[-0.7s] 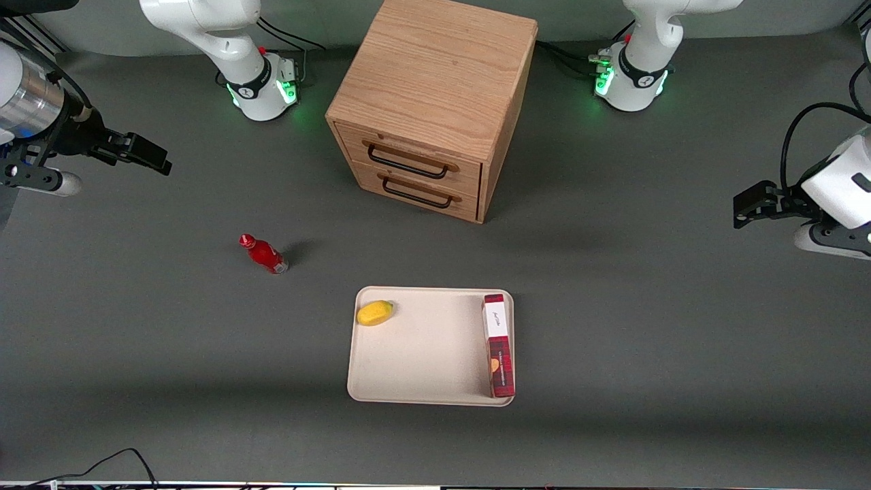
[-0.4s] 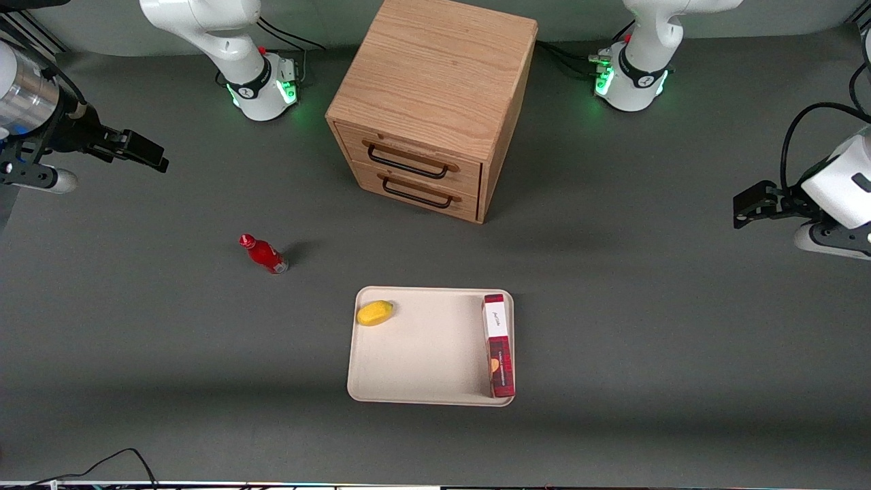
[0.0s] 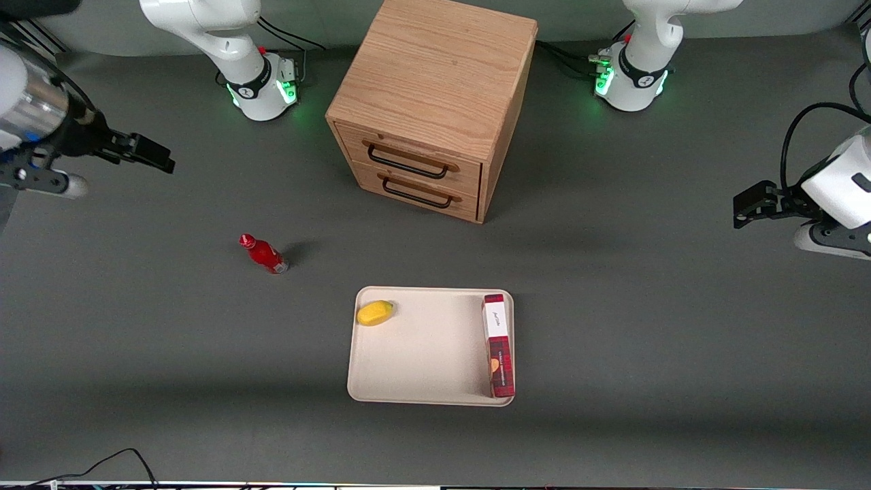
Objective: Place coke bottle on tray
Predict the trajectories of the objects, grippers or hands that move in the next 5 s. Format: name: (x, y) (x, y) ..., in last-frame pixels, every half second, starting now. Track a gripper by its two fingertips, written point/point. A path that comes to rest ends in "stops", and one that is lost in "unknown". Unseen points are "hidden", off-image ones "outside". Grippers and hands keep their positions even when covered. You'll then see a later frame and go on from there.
red coke bottle: (265, 255) (265, 255) (265, 255) (267, 255) (251, 248) (219, 237) (288, 292) (353, 342) (363, 353) stops
gripper: (122, 159)/(171, 168) (198, 220)/(238, 227) (226, 242)/(261, 249) (243, 247)/(264, 251) (248, 243)/(262, 246) (183, 218)/(202, 220) (244, 264)/(261, 270) (333, 334)/(346, 344) (342, 340)/(357, 352) (303, 324)/(339, 349) (122, 194)/(179, 207)

